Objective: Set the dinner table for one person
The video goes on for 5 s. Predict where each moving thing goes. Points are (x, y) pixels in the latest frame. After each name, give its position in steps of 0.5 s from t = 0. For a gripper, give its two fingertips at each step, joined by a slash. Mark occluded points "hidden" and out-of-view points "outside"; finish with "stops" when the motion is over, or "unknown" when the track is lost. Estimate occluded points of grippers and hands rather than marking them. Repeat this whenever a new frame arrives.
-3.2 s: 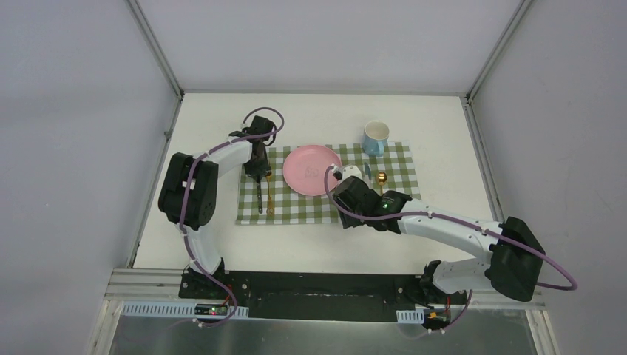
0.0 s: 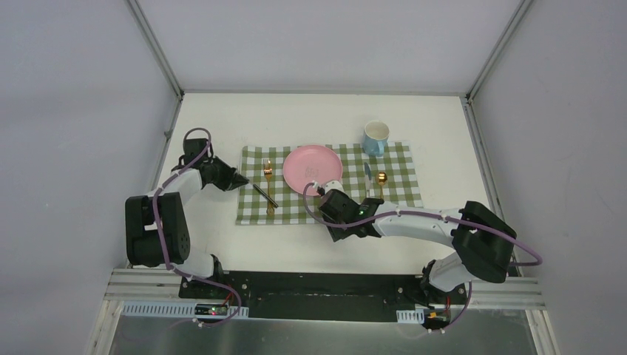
robot's left gripper: (248, 180)/(248, 180) (254, 173)/(254, 173) (265, 174)/(266, 173) (258, 181)/(261, 180) (257, 183)/(259, 182) (254, 187)/(255, 186) (253, 188)/(254, 187) (254, 190)/(256, 189) (253, 191)/(255, 190) (254, 189)/(254, 189) (261, 180)/(261, 180)

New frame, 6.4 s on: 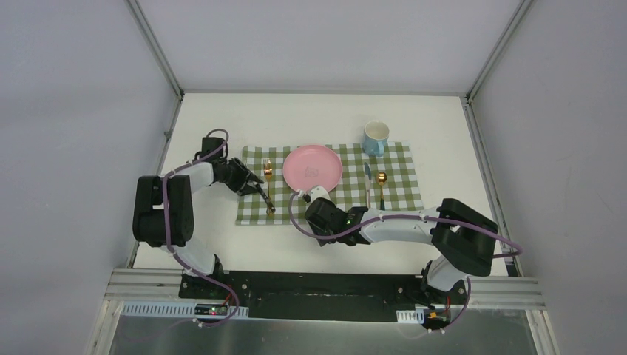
robot's left gripper: (258, 188)/(262, 183) (246, 188)/(250, 184) (257, 185)/(262, 183) (247, 189)/(252, 187) (251, 190)/(256, 189) (257, 188)/(257, 188) (254, 188)/(254, 188) (248, 180)/(248, 180) (247, 186)/(247, 186) (257, 183)/(257, 183) (259, 180)/(259, 180)

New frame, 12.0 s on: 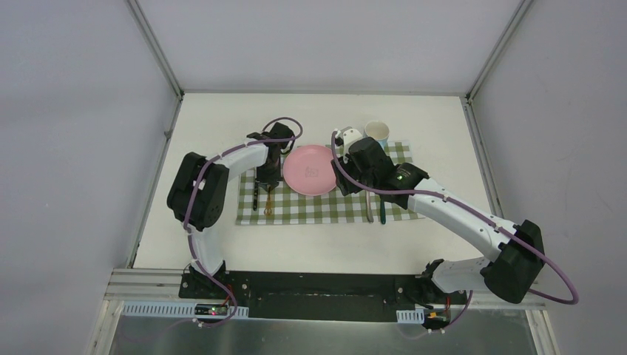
robot's left gripper: (268, 188)/(270, 188) (270, 187)/(270, 187) (270, 187)/(270, 187) (267, 185)/(275, 186) (262, 156)/(269, 155) (241, 161)/(253, 159) (231, 163)/(241, 160) (232, 163)/(241, 161) (234, 158)/(243, 156) stops
robot's right gripper: (338, 183)/(349, 176) (337, 183)/(349, 176) (337, 187)/(349, 180) (337, 188)/(348, 182) (359, 131)/(374, 128) (418, 153)/(434, 155) (404, 156)/(419, 160) (399, 146)/(413, 149) (398, 146)/(412, 149) (399, 142)/(413, 146) (401, 142)/(410, 144)

